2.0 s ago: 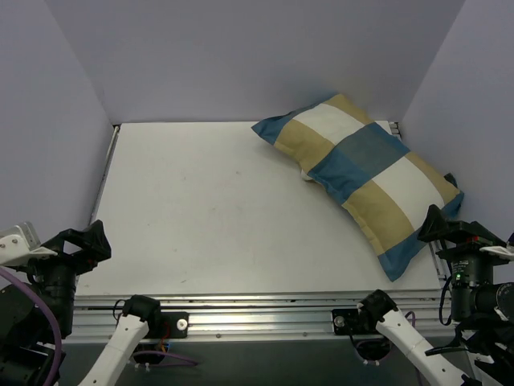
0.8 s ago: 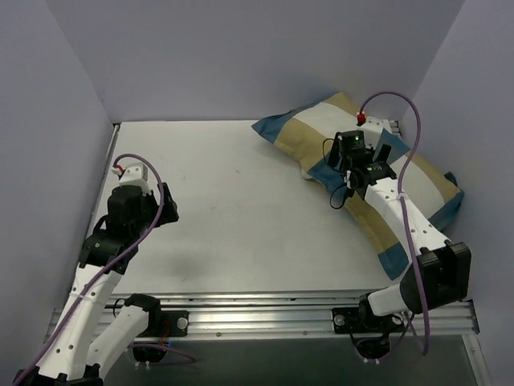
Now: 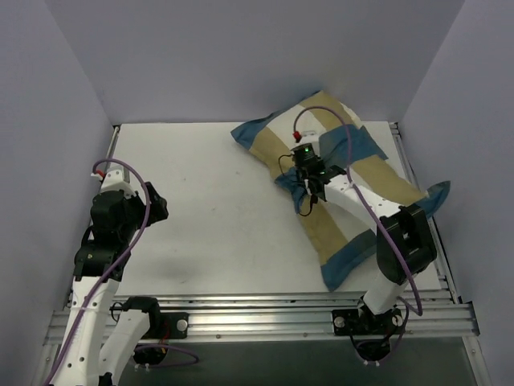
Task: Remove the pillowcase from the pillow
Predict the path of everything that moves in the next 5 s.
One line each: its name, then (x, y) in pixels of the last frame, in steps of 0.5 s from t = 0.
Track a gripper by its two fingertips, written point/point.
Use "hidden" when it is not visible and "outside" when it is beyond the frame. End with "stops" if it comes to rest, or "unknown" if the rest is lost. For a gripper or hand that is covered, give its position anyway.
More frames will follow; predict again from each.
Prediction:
checked pillowcase: (335, 181) (275, 215) (271, 213) (270, 201) (261, 193) (261, 193) (262, 193) (273, 195) (288, 189) (251, 233) (226, 244)
robot's left gripper: (137, 209)/(165, 200) (144, 206)/(171, 199) (167, 163)/(193, 156) (186, 219)/(206, 209) (189, 236)/(215, 231) (191, 165)/(219, 162) (202, 180)/(227, 178) (213, 196)/(238, 193) (233, 211)/(258, 207) (180, 235)/(206, 229) (186, 209)/(215, 207)
robot's right gripper: (306, 175)/(306, 175) (259, 215)/(274, 205) (276, 231)/(300, 222) (290, 193)/(313, 194) (290, 170)/(315, 172) (308, 193)/(329, 204) (296, 198)/(310, 208) (299, 177)/(299, 177) (266, 157)/(266, 157) (223, 204)/(236, 195) (263, 236)/(280, 227)

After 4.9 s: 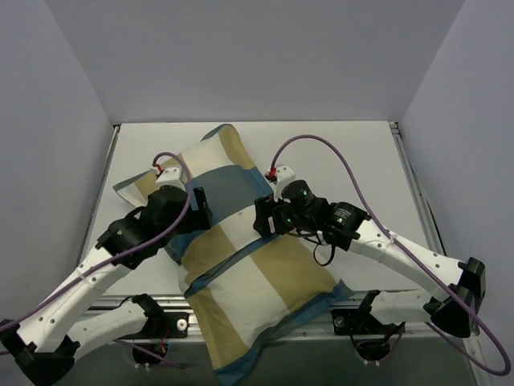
checked pillowcase: (227, 246) (221, 238) (214, 229) (215, 224) (220, 222) (224, 220) (225, 220) (223, 218) (222, 218) (221, 219) (225, 218)
robot's left gripper: (180, 217)/(210, 214) (192, 193)/(219, 187) (178, 216)/(203, 207) (190, 204)/(214, 202) (201, 196)/(227, 194) (199, 202)/(225, 199) (198, 204)/(223, 200) (194, 206)/(218, 199) (195, 206)/(219, 199) (194, 207)/(218, 200) (196, 214)/(218, 205)
robot's right gripper: (255, 226)/(272, 217) (275, 262)/(291, 253) (271, 216)/(286, 214) (270, 167)/(287, 164) (269, 205)/(281, 201) (260, 213)/(271, 210) (266, 212)/(266, 212) (306, 201)/(306, 201) (279, 193)/(286, 193) (263, 175)/(280, 172) (302, 174)/(303, 174)

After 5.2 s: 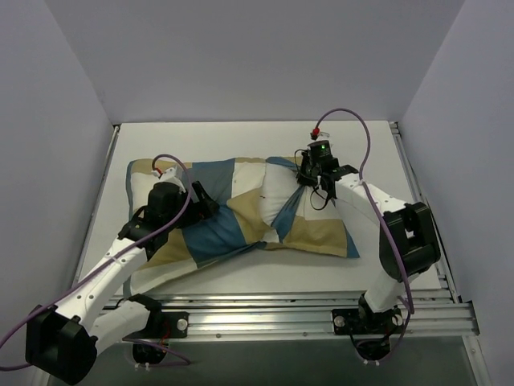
checked pillowcase: (227, 218) (217, 223) (215, 224) (214, 226) (212, 228) (209, 235) (207, 236) (224, 226) (244, 206) (211, 216) (203, 221)
white pillow: (230, 215) (219, 219) (218, 221) (216, 223) (214, 225) (211, 232) (208, 234) (225, 222) (244, 202) (213, 210) (205, 213)
robot's left gripper: (194, 214)/(217, 206) (225, 171)/(252, 176) (245, 177)/(270, 184) (256, 184)/(271, 187) (260, 194)/(260, 194) (257, 201)/(257, 201) (242, 210)/(242, 210) (223, 223)/(223, 223) (216, 230)/(217, 230) (240, 169)/(267, 177) (257, 166)/(281, 176)
robot's right gripper: (298, 176)/(298, 176) (274, 180)/(274, 180) (271, 182)/(271, 182) (270, 185)/(270, 185) (273, 184)/(275, 184) (268, 180)/(270, 180) (276, 182)/(276, 182) (273, 189)/(273, 189) (317, 168)/(317, 168) (276, 182)/(276, 182) (271, 183)/(271, 183)

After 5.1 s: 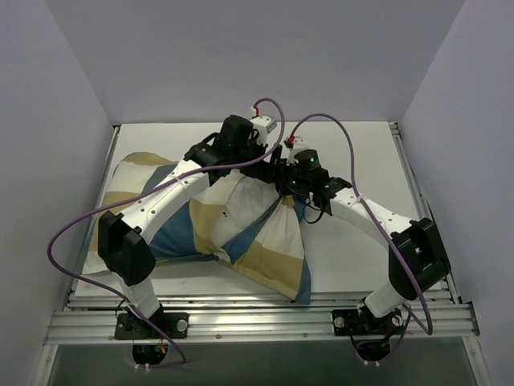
checked pillowcase: (202, 221) (202, 221) (202, 221) (201, 221) (201, 222) (206, 241) (203, 244) (202, 242) (208, 226) (207, 225) (208, 220)
white pillow: (204, 214) (204, 214) (204, 214) (204, 215) (203, 216) (205, 237) (202, 240) (201, 237) (207, 220) (206, 218) (206, 213)
robot's left gripper: (257, 166)/(281, 176) (246, 177)/(267, 183) (254, 168)/(274, 177) (257, 182)/(274, 193) (267, 193)/(267, 194) (263, 212)/(263, 212) (254, 220)/(254, 221) (245, 199)/(245, 199) (259, 172)/(259, 172) (258, 171)/(258, 171) (243, 164)/(244, 164)
robot's right gripper: (271, 183)/(271, 183) (271, 183)/(271, 183) (271, 183)/(271, 183) (271, 182)/(271, 182) (272, 183)/(272, 183) (273, 185)/(273, 185) (271, 192)/(271, 192) (270, 191)/(271, 191) (278, 167)/(293, 169) (270, 192)/(284, 194) (290, 186)/(290, 186)

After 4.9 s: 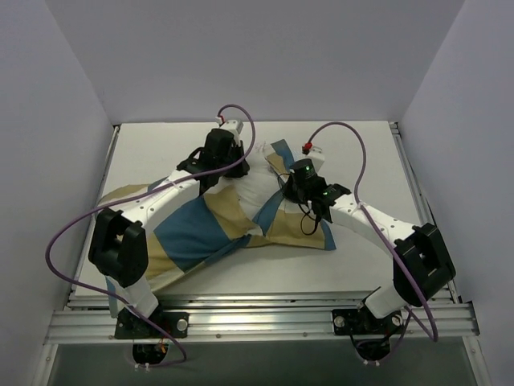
checked pillowcase: (209, 221) (204, 216) (220, 214) (220, 212) (219, 213) (214, 216) (212, 216) (208, 217) (204, 219) (202, 220) (206, 221)
white pillow: (207, 214) (203, 208) (220, 205) (220, 205) (219, 206) (214, 208) (212, 208) (208, 211) stops
robot's left gripper: (247, 166)/(247, 166) (230, 163)/(230, 163) (245, 160)/(266, 174) (272, 163)/(289, 184) (279, 181)/(280, 182) (273, 183)/(273, 183) (270, 185)/(271, 185) (259, 186)/(259, 186) (234, 185)/(234, 185) (229, 181)/(229, 181) (229, 174)/(229, 174)
robot's right gripper: (286, 187)/(286, 187) (293, 183)/(293, 183) (300, 180)/(300, 180) (297, 179)/(297, 179) (295, 180)/(295, 180) (279, 186)/(291, 188) (282, 193)/(285, 194) (299, 194)/(299, 194) stops

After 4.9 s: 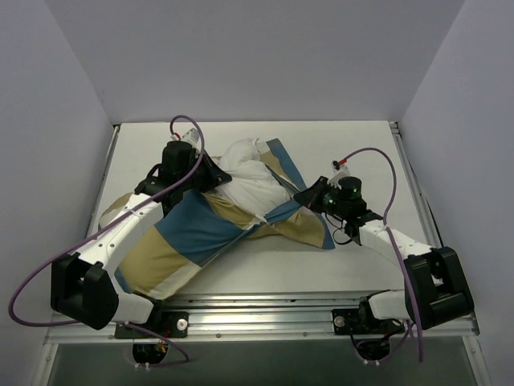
checked pillowcase: (203, 221) (215, 221) (218, 221) (218, 221) (217, 221) (218, 220) (222, 219) (223, 220) (223, 221) (225, 206) (226, 190)
white pillow: (203, 212) (215, 212) (218, 212) (218, 212) (217, 212) (213, 210) (218, 209) (226, 209) (226, 213) (229, 196) (232, 177)
robot's left gripper: (227, 176)/(227, 176) (232, 163)/(247, 163) (278, 157)/(298, 179) (284, 182)/(298, 205) (286, 190)/(286, 190) (268, 178)/(268, 178) (267, 165)/(267, 165) (241, 165)/(265, 168) (198, 217)/(225, 211) (210, 167)/(235, 163) (197, 182)/(223, 181)
robot's right gripper: (297, 197)/(297, 197) (302, 204)/(302, 204) (297, 194)/(297, 194) (297, 195)/(297, 195) (298, 194)/(298, 194) (300, 205)/(300, 205) (303, 208)/(303, 208) (313, 195)/(332, 201) (288, 186)/(309, 186) (263, 225)/(264, 225) (271, 206)/(271, 206)

